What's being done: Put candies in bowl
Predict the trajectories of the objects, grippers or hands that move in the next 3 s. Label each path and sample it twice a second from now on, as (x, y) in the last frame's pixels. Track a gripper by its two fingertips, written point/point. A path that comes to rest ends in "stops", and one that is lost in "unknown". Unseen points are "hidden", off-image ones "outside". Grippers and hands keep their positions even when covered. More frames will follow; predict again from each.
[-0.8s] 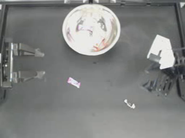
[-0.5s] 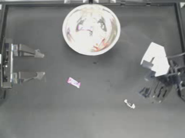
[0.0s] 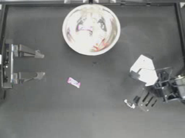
right gripper: (133, 101)/(140, 87) (126, 105)/(133, 91) (124, 107)/(132, 93) (122, 109)/(130, 96) (121, 109)/(129, 96) (122, 110)/(130, 97) (124, 110)/(131, 98)

